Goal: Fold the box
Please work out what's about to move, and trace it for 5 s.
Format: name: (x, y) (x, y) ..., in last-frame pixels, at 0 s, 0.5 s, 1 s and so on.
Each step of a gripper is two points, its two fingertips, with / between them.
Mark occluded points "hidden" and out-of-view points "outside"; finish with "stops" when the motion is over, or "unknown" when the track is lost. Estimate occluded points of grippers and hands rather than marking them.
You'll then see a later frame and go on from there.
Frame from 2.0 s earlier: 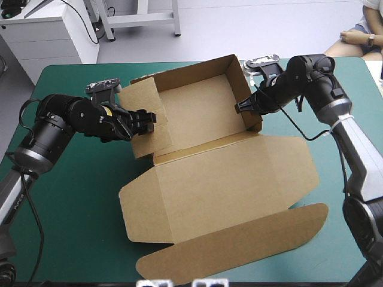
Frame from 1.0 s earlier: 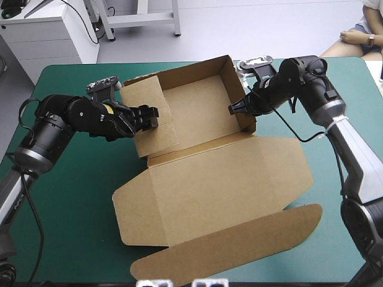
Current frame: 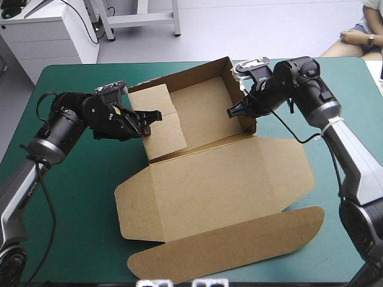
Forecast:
brown cardboard box: (212, 175) (211, 176) (210, 176) (210, 176) (210, 176) (210, 175) (208, 153) (206, 135) (204, 129) (206, 131) (211, 140)
left gripper: (150, 129)/(145, 135) (143, 128)/(138, 134) (136, 128)/(131, 133) (121, 123)/(117, 128) (94, 110)/(90, 114) (66, 98)/(64, 101) (38, 94)/(36, 96) (37, 104)/(35, 106) (74, 112)/(72, 115) (106, 112)/(105, 116) (121, 109)/(121, 113)
right gripper: (245, 115)/(250, 116) (244, 116)/(249, 116) (243, 116)/(248, 116) (243, 116)/(248, 117) (244, 116)/(249, 117) (245, 116)/(250, 117) (258, 104)/(262, 105) (269, 95)/(274, 96) (275, 95)/(280, 95) (273, 95)/(278, 95) (264, 95)/(268, 96)

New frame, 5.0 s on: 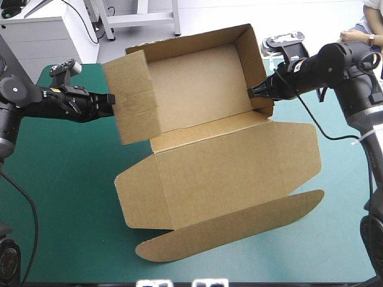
brown cardboard box: (211, 142) (213, 144) (215, 146) (217, 147) (217, 148) (215, 149) (215, 150) (216, 150) (214, 149) (215, 145) (209, 141)
left gripper: (120, 109)/(119, 112) (130, 109)/(130, 112) (141, 108)/(140, 112) (141, 110)/(140, 113) (147, 108)/(143, 114) (155, 104)/(148, 112) (160, 108)/(151, 116) (157, 123)/(147, 130) (153, 122)/(144, 130) (153, 121)/(145, 129) (152, 118)/(143, 126)
right gripper: (263, 95)/(267, 96) (262, 96)/(267, 97) (261, 97)/(266, 98) (263, 98)/(267, 99) (263, 99)/(268, 99) (259, 100)/(264, 100) (254, 100)/(258, 100) (246, 98)/(251, 99) (241, 97)/(246, 98) (241, 94)/(246, 95) (239, 92)/(244, 94)

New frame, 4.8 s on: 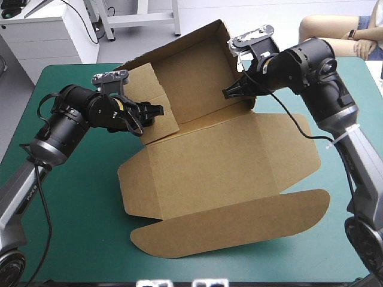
brown cardboard box: (215, 143) (204, 138) (201, 153) (198, 167) (197, 181) (201, 189) (203, 193) (203, 190) stops
left gripper: (153, 121)/(145, 129) (151, 116)/(142, 124) (150, 121)/(142, 127) (148, 126)/(142, 129) (148, 132)/(143, 133) (153, 140)/(148, 140) (159, 145)/(148, 144) (163, 135)/(143, 134) (150, 115)/(130, 115) (120, 101)/(101, 101) (99, 139)/(85, 137)
right gripper: (241, 93)/(246, 94) (238, 92)/(242, 93) (240, 105)/(245, 106) (243, 118)/(248, 119) (246, 131)/(251, 131) (250, 139)/(255, 139) (250, 146)/(261, 145) (243, 142)/(266, 139) (240, 128)/(265, 125) (240, 122)/(266, 119) (242, 128)/(264, 126)

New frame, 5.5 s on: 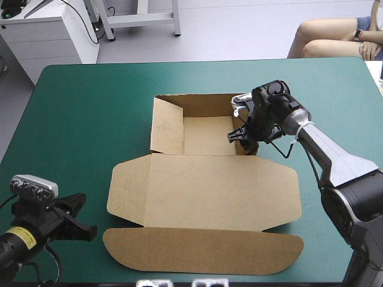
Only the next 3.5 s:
brown cardboard box: (203, 188) (215, 184) (262, 145) (305, 148) (314, 154) stops
left gripper: (84, 196)/(78, 195) (79, 209)/(74, 207) (80, 211)/(75, 209) (80, 211)/(75, 209) (80, 213)/(75, 211) (80, 215)/(75, 213) (82, 218)/(78, 216) (87, 215)/(82, 213)
right gripper: (245, 149)/(260, 148) (252, 142)/(257, 142) (300, 106)/(306, 106) (360, 121)/(366, 122) (369, 123)/(381, 127) (356, 113)/(377, 119) (335, 108)/(355, 111) (298, 178)/(305, 176)

